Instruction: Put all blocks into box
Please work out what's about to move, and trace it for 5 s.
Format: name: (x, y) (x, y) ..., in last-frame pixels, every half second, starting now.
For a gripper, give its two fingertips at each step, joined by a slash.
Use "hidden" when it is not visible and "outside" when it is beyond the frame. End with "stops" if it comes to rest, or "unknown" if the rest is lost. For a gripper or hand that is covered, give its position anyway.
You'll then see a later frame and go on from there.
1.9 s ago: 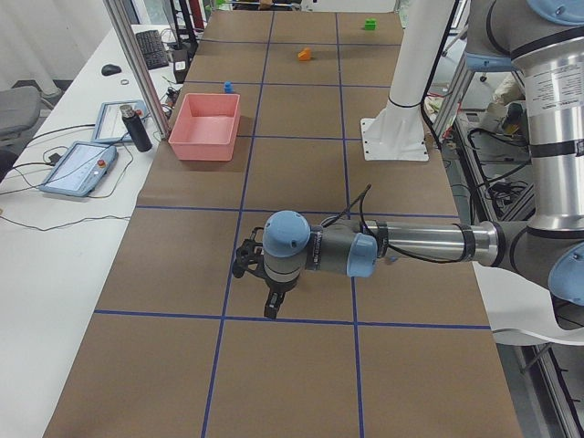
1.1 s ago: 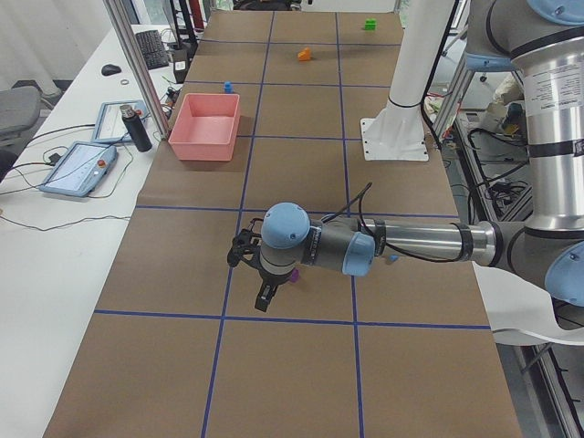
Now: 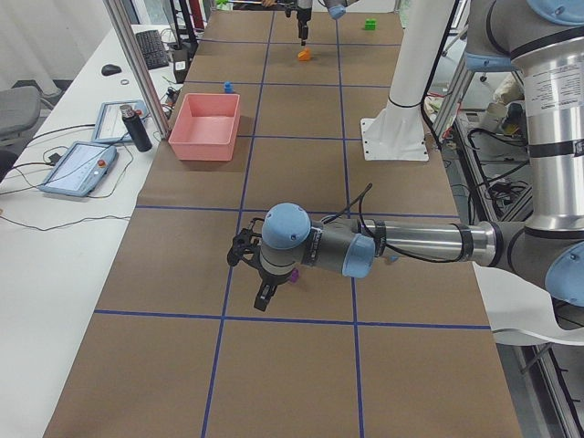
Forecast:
orange block: (304, 55) (304, 55) (304, 56) (297, 59) (278, 64) (254, 72) (237, 87) (219, 103) (217, 117) (224, 132) (224, 132)
robot's left gripper: (263, 303)/(278, 273) (263, 304)/(278, 274) (264, 305)/(278, 275) (264, 305)/(278, 275) (264, 305)/(278, 275) (250, 292)/(267, 264) (242, 287)/(258, 259) (242, 285)/(259, 258) (245, 274)/(264, 249) (258, 273)/(277, 250) (269, 279)/(286, 257)
robot's right gripper: (304, 45)/(301, 38) (306, 54)/(304, 46) (307, 59)/(306, 54) (304, 58)/(304, 55) (282, 64)/(281, 62) (257, 73)/(257, 71) (224, 91)/(225, 87) (213, 103)/(215, 99) (217, 116)/(220, 107) (214, 97)/(219, 86) (226, 70)/(229, 60)

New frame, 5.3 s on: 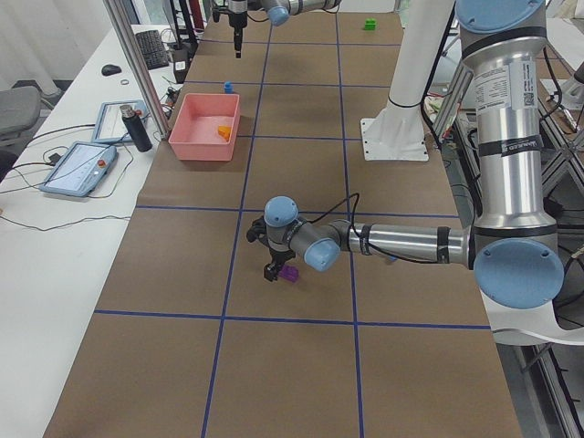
purple block: (284, 272) (284, 272) (281, 267) (259, 229) (236, 180) (224, 131) hidden hidden hidden hidden hidden
robot's left gripper: (275, 278)/(292, 258) (282, 277)/(298, 259) (283, 274)/(290, 267) (265, 242)/(270, 235) (241, 185)/(242, 177) (231, 128)/(231, 121) (219, 123)/(219, 118) (217, 128)/(218, 120) (223, 135)/(228, 120) (232, 143)/(238, 127) (234, 143)/(240, 127)
robot's right gripper: (240, 57)/(241, 48) (251, 53)/(250, 43) (253, 53)/(251, 43) (254, 53)/(252, 43) (254, 55)/(252, 45) (251, 58)/(250, 49) (250, 60)/(248, 50) (239, 67)/(239, 57) (230, 72)/(231, 62) (226, 89)/(229, 79) (229, 92)/(230, 87)

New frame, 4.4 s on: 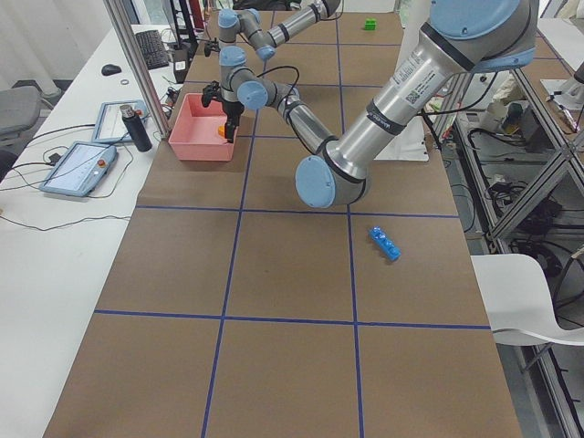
small blue block: hidden hidden hidden (207, 71) (205, 88) (209, 112) (208, 121) stops
robot's left gripper: (231, 143)/(236, 127) (234, 143)/(240, 127) (235, 142)/(240, 126) (238, 140)/(244, 124) (249, 151)/(258, 134) (255, 157)/(264, 140) (267, 163)/(277, 146) (300, 190)/(311, 176) (335, 215)/(350, 203) (359, 226)/(377, 215) (369, 234)/(388, 225)
robot's right gripper: (226, 86)/(229, 75) (228, 93)/(231, 85) (222, 85)/(224, 81) (207, 73)/(210, 70) (201, 89)/(205, 86) (206, 106)/(211, 101) (216, 96)/(224, 85) (233, 72)/(238, 60) (244, 53)/(247, 41) stops

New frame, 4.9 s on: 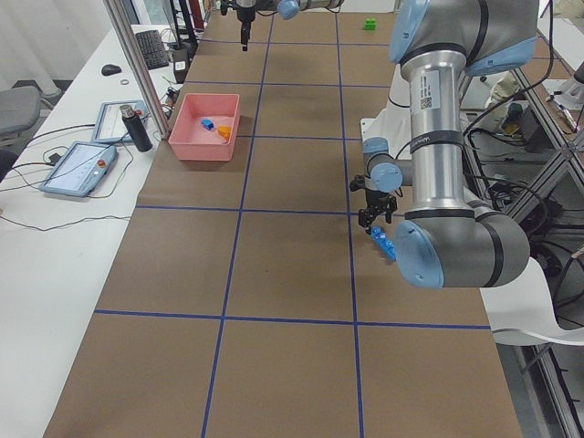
long blue block: (384, 244) (383, 236) (381, 227) (359, 202) (317, 162) (280, 134) (250, 131) (220, 129) (202, 130) (207, 140) hidden
robot's left gripper: (369, 234)/(387, 224) (372, 237)/(388, 229) (374, 229)/(381, 226) (346, 199)/(351, 194) (305, 159)/(308, 152) (266, 122)/(267, 116) (226, 99)/(226, 93) (192, 108)/(191, 103) (191, 112)/(193, 102) (207, 119)/(215, 105) (212, 156)/(229, 143)
robot's right gripper: (246, 51)/(248, 40) (246, 51)/(248, 40) (246, 51)/(248, 40) (245, 49)/(247, 38) (251, 42)/(251, 31) (267, 33)/(265, 23) (281, 30)/(278, 20) (292, 29)/(289, 20) (304, 28)/(301, 19) (320, 21)/(318, 12) (343, 18)/(341, 9)

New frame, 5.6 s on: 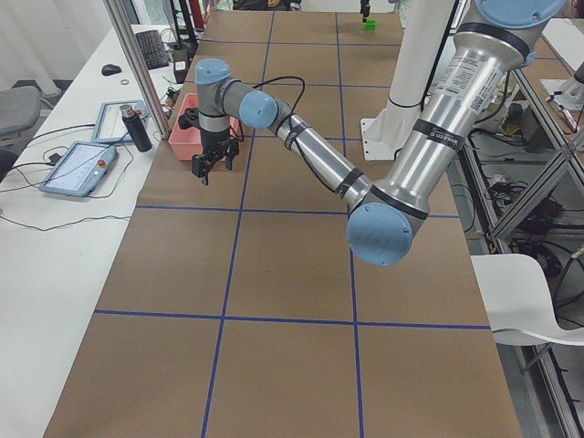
green block: (370, 25) (370, 25) (370, 25) (370, 25) (369, 25) (366, 25) (344, 22) (320, 18) (286, 9) (264, 28) (242, 46)
robot's left gripper: (206, 184)/(228, 171) (214, 187)/(236, 173) (216, 187)/(238, 173) (220, 188)/(241, 174) (221, 188)/(242, 173) (222, 186)/(243, 171) (224, 191)/(245, 175) (233, 212)/(252, 194) (239, 231)/(256, 212) (245, 264)/(263, 239) (257, 275)/(272, 247)
robot's right gripper: (365, 22)/(363, 13) (370, 22)/(368, 14) (372, 24)/(369, 18) (376, 24)/(372, 17) (372, 24)/(370, 21) (369, 25)/(367, 22) (354, 26)/(353, 23) (322, 19)/(321, 16) (287, 9)/(287, 6) (263, 18)/(264, 15) (242, 43)/(244, 40)

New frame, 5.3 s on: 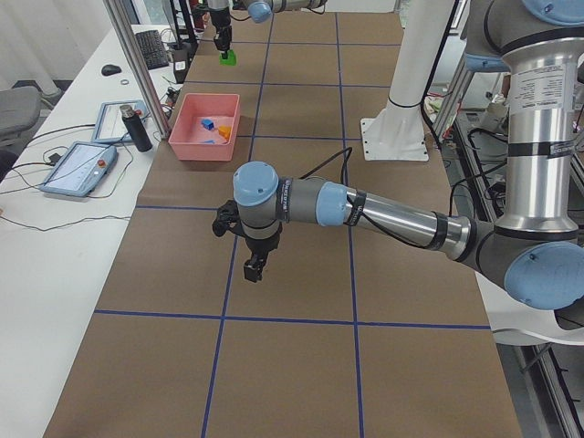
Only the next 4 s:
green block: (227, 58) (214, 86) (209, 102) (210, 113) (211, 123) stops
robot's left gripper: (258, 277)/(273, 249) (258, 281)/(273, 252) (256, 290)/(271, 261) (252, 301)/(268, 272) (255, 305)/(269, 275) (261, 316)/(273, 284) (269, 317)/(278, 285) (262, 301)/(274, 269) (260, 293)/(273, 262)
robot's right gripper: (226, 59)/(229, 56) (209, 85)/(212, 81) (210, 111)/(213, 106) (209, 116)/(217, 104) (211, 93)/(217, 81) (217, 59)/(221, 48) (227, 30)/(229, 20) (256, 15)/(256, 6) (285, 15)/(283, 7)

